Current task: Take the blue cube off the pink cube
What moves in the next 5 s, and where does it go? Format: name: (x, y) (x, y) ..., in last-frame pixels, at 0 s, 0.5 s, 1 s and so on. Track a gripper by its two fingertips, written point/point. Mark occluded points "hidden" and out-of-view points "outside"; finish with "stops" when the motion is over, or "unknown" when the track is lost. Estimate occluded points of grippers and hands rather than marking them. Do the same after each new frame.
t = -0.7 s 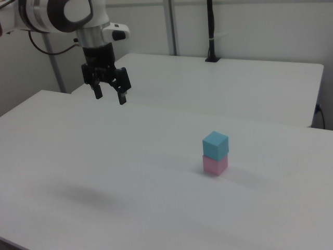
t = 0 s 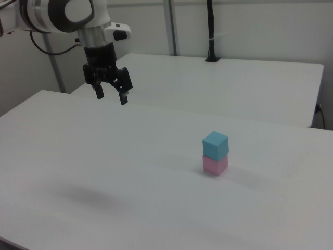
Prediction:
blue cube: (215, 146) (215, 146) (215, 146) (215, 146) (215, 146) (213, 141) (202, 123) (174, 121) (135, 128) (96, 136) (82, 139)
gripper: (125, 103)/(103, 98) (129, 102)/(108, 97) (183, 114)/(163, 108) (220, 129)/(200, 122) (228, 147)/(208, 141) (228, 148)/(208, 142) (223, 138)/(210, 135) (152, 103)/(140, 101) (100, 111)/(89, 109) (91, 133)/(81, 133) (89, 138)/(75, 138)

